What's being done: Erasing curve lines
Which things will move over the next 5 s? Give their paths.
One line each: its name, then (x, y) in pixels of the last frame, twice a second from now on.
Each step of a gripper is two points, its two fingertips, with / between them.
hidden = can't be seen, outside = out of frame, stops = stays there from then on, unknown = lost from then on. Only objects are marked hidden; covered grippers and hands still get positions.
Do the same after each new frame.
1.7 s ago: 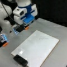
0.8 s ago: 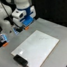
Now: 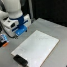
gripper: (18, 38)/(26, 32) (14, 45)/(22, 39) (12, 53)/(21, 46) (12, 56)/(20, 48) (14, 59)/(21, 51) (15, 60)/(22, 52) (15, 61)/(22, 53) (16, 63)/(23, 55) (15, 64)/(22, 56) (16, 64)/(23, 56) (16, 64)/(23, 56)

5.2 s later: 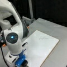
black whiteboard eraser: (21, 60) (21, 60) (21, 60) (21, 60) (21, 60) (21, 60) (21, 60) (20, 57) (23, 53) (28, 46) (30, 42)
gripper: (16, 64)/(23, 56) (17, 64)/(24, 56) (17, 64)/(24, 56) (18, 62)/(22, 58) (18, 62)/(22, 58) (18, 62)/(22, 58) (18, 62)/(22, 58) (17, 58)/(22, 54) (19, 53)/(24, 50) (24, 46)/(29, 43) (28, 35)/(33, 33)

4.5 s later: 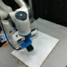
black whiteboard eraser: (28, 46) (30, 42) (33, 37) (34, 35) (35, 36) (37, 37) (37, 39) (39, 40) (39, 40) (40, 40) (40, 40)
gripper: (24, 46)/(29, 43) (28, 35)/(33, 33) (31, 32)/(35, 30) (31, 34)/(36, 32) (33, 36)/(37, 34) (34, 36)/(39, 35) (35, 38)/(40, 37) (36, 39)/(41, 38) (37, 39)/(41, 38) (37, 39)/(41, 38) (37, 39)/(42, 37)

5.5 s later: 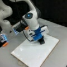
black whiteboard eraser: (41, 40) (42, 40) (43, 40) (46, 39) (48, 39) (52, 40) (53, 39) (51, 40) (47, 41) (43, 43) (38, 45)
gripper: (39, 39)/(43, 37) (40, 39)/(44, 37) (41, 39)/(45, 37) (44, 39)/(48, 37) (46, 39)/(50, 37) (49, 39)/(53, 37) (51, 38)/(55, 36) (48, 39)/(53, 37) (44, 40)/(49, 38) (40, 42)/(44, 40) (35, 44)/(39, 41)

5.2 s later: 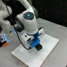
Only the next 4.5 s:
black whiteboard eraser: (37, 45) (27, 52) (24, 54) (22, 59) (22, 60) (22, 61) (21, 63) stops
gripper: (33, 46)/(37, 43) (24, 52)/(28, 48) (20, 56)/(25, 51) (19, 61)/(23, 56) (19, 63)/(23, 58) (19, 65)/(23, 60) (18, 66)/(22, 60) (17, 66)/(23, 58) (15, 60)/(22, 52) (18, 51)/(25, 43)

